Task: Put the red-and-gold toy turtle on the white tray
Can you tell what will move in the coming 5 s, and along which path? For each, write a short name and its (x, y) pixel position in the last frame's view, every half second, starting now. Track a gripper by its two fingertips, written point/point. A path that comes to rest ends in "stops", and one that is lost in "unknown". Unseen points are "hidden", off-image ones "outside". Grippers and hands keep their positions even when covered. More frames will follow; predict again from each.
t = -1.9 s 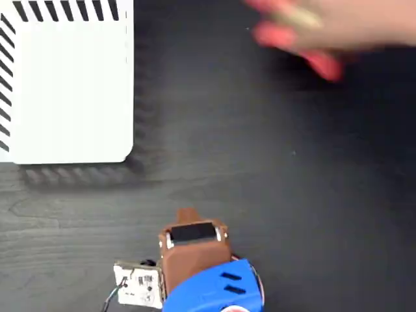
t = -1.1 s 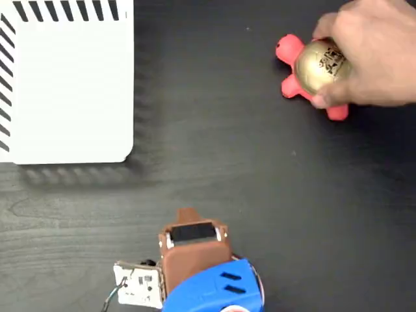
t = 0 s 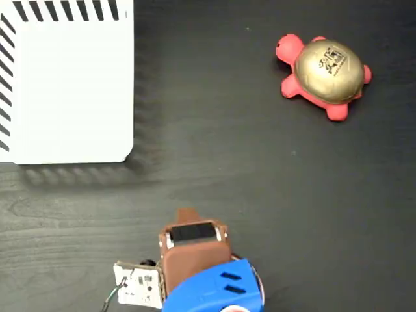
brown robot gripper: (187, 209)/(189, 217) (187, 209)/(189, 217) (185, 210)/(187, 217) (179, 211)/(181, 218) (170, 207)/(173, 214) (162, 171)/(164, 179) (140, 78)/(143, 86) (196, 67)/(197, 77) (254, 56)/(253, 69) (330, 50)/(324, 76) (339, 47)/(331, 85)

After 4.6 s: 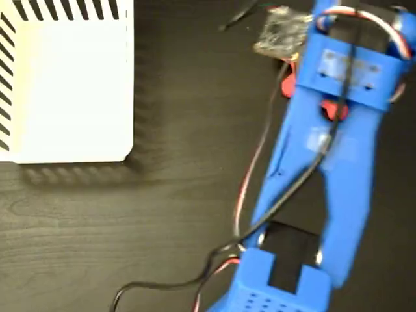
red-and-gold toy turtle: (325, 75) (325, 75) (325, 75) (325, 75) (330, 75) (330, 74) (257, 59) (149, 35) (42, 12) (27, 42) (40, 63)
brown robot gripper: (345, 49)/(339, 77) (338, 46)/(329, 87) (331, 43)/(320, 96) (335, 47)/(322, 101) (342, 51)/(327, 101) (340, 50)/(326, 98) (263, 38)/(257, 82) (148, 20)/(154, 58) (33, 2)/(51, 34) (18, 23)/(39, 65) (30, 39)/(51, 87)

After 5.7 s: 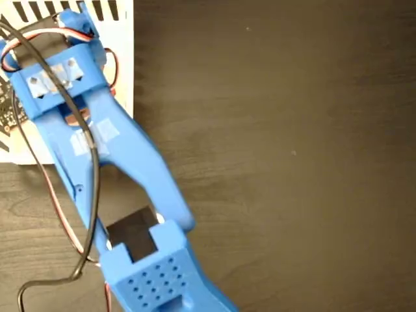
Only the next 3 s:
red-and-gold toy turtle: (66, 81) (68, 76) stops
brown robot gripper: (57, 57)/(77, 105) (60, 47)/(82, 107) (58, 36)/(81, 102) (71, 21)/(90, 75) (137, 14)/(144, 39) (170, 139)/(173, 149) (186, 198)/(189, 206)

